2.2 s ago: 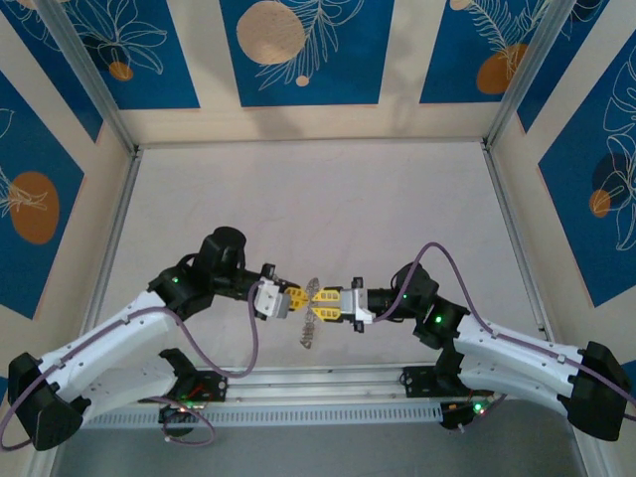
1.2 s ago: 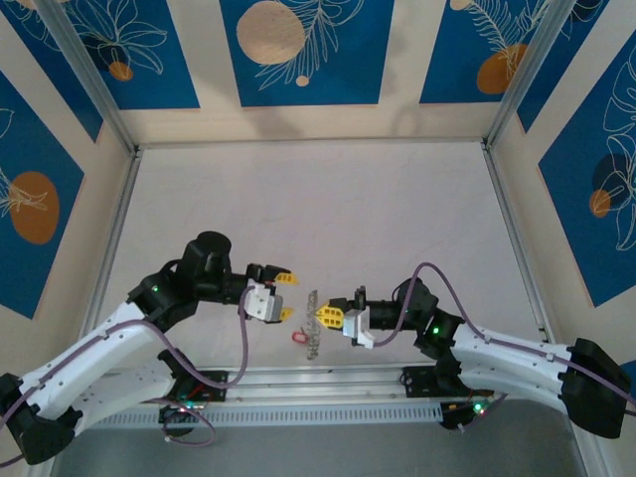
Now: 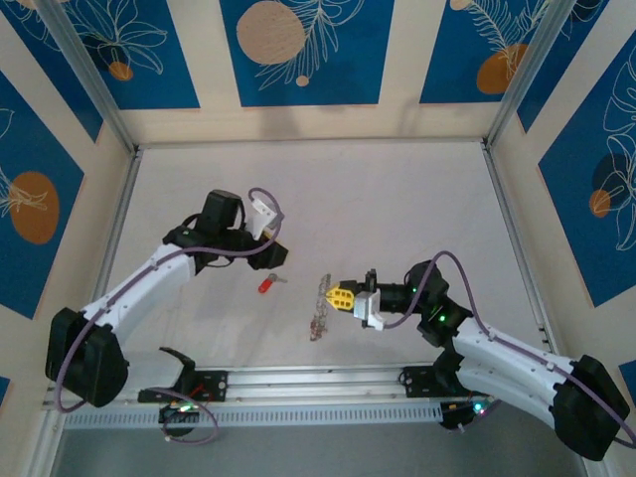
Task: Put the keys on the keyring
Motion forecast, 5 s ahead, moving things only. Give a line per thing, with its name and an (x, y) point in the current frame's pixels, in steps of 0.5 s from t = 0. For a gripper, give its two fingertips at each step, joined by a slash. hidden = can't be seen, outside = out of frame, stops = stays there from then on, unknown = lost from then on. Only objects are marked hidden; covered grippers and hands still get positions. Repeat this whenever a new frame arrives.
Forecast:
large metal keyring with small rings: (321, 307) (325, 297) (326, 296) (328, 294) (325, 294) (324, 295) (324, 296) (323, 298) (326, 310) (329, 307) (331, 305)
key with red tag: (319, 327) (325, 316) (325, 314) (329, 312) (326, 313) (323, 311) (317, 311) (319, 312) (320, 318) (320, 314) (321, 311)
robot's left gripper: (281, 246)/(290, 254) (320, 264)/(318, 283) (325, 271)/(323, 286) (326, 280)/(326, 280) (324, 276)/(324, 276) (319, 281)/(319, 281) (322, 282)/(322, 282) (321, 264)/(321, 288) (276, 246)/(297, 265) (261, 285)/(277, 284) (265, 273)/(275, 271)
robot's right gripper: (327, 294)/(327, 293) (328, 281)/(328, 280) (329, 282)/(329, 281) (329, 280)/(329, 279) (332, 281)/(333, 275) (330, 285)/(332, 276) (324, 286)/(326, 279) (328, 284)/(328, 283) (331, 300)/(331, 299) (332, 294)/(332, 293) (332, 292)/(332, 291)

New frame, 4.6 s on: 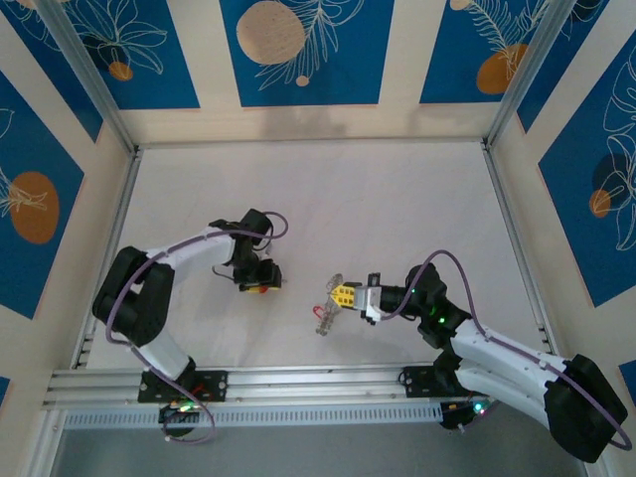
key with red tag: (270, 282) (270, 282) (270, 283) (268, 281) (266, 280) (279, 272) (301, 277) (320, 287) (322, 297) stops
robot's left gripper: (259, 289)/(275, 287) (266, 273)/(277, 272) (268, 280)/(280, 278) (270, 278)/(276, 277) (270, 277)/(270, 277) (274, 270)/(274, 270) (306, 254)/(306, 254) (320, 280)/(320, 280) (323, 290)/(323, 290) stops

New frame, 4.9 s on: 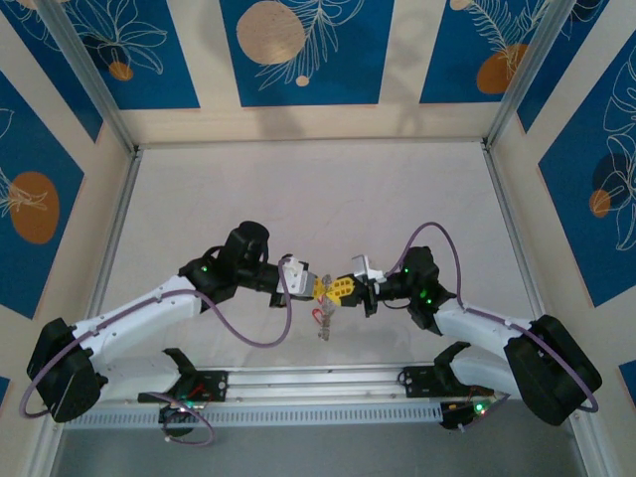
key with red tag: (321, 299) (322, 297) (323, 294) (325, 297) (327, 310) (328, 315) (326, 315) (326, 314) (326, 315) (322, 315) (321, 315)
robot's left gripper: (324, 292)/(324, 292) (322, 290)/(322, 290) (323, 287)/(322, 290) (325, 277)/(325, 294) (324, 280)/(324, 292) (325, 286)/(325, 290) (325, 285)/(324, 291) (323, 286)/(323, 287) (321, 284)/(321, 284) (315, 287)/(315, 287) (318, 289)/(318, 289)

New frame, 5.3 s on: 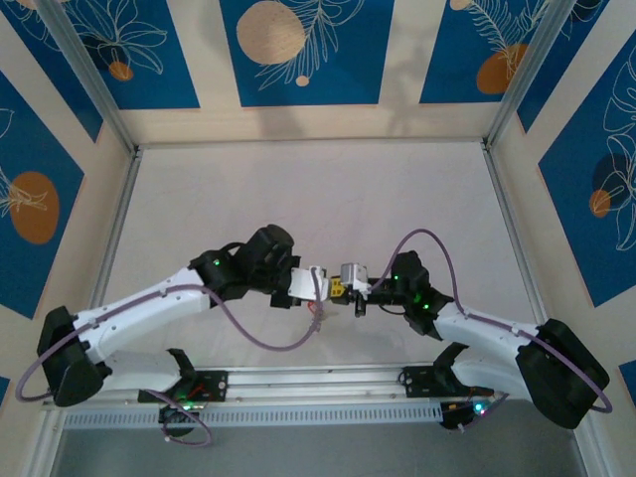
robot's left gripper: (318, 287)/(318, 292) (321, 289)/(321, 294) (320, 288)/(320, 292) (322, 285)/(322, 294) (323, 290)/(323, 290) (317, 291)/(317, 291) (315, 292)/(315, 292) (314, 281)/(314, 287) (317, 283)/(317, 283) (311, 281)/(311, 281) (307, 284)/(307, 284)

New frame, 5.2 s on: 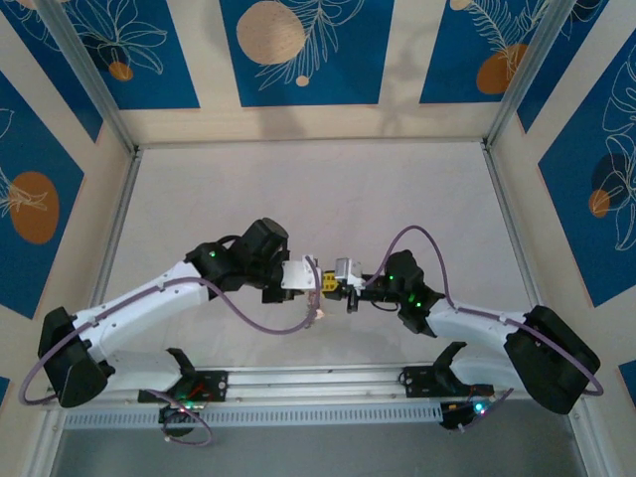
robot's left gripper: (305, 283)/(305, 286) (307, 287)/(307, 287) (311, 272)/(312, 285) (314, 270)/(314, 285) (319, 283)/(319, 283) (312, 283)/(312, 283) (312, 287)/(311, 293) (309, 280)/(309, 282) (311, 279)/(310, 294) (316, 287)/(316, 287) (315, 291)/(315, 291)

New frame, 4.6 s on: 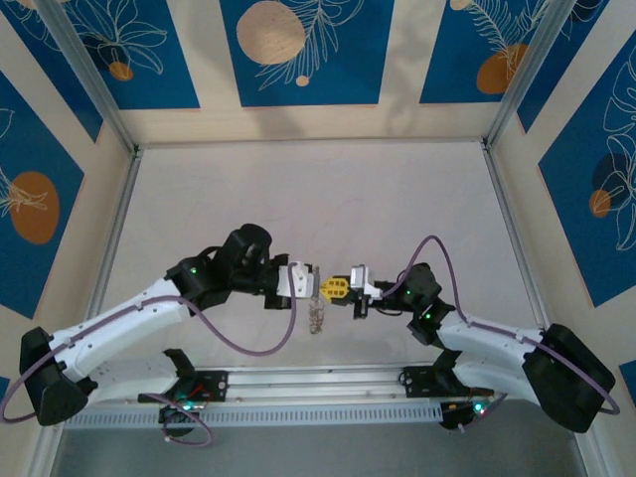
key with red tag: (318, 315) (315, 329) (320, 330) (344, 320) (335, 322) (332, 320) (321, 316) (315, 323) (322, 326) stops
robot's left gripper: (316, 287)/(316, 287) (315, 293)/(315, 293) (312, 292)/(312, 295) (319, 291)/(319, 298) (315, 281)/(315, 294) (319, 292)/(319, 292) (313, 297)/(313, 297) (311, 299)/(310, 299) (310, 290)/(309, 301) (311, 291)/(313, 312) (319, 290)/(321, 307)
robot's right gripper: (320, 288)/(320, 287) (317, 294)/(317, 293) (321, 292)/(321, 291) (325, 289)/(325, 289) (325, 291)/(325, 290) (325, 293)/(325, 292) (320, 301)/(321, 294) (317, 299)/(317, 298) (322, 294)/(322, 293) stops

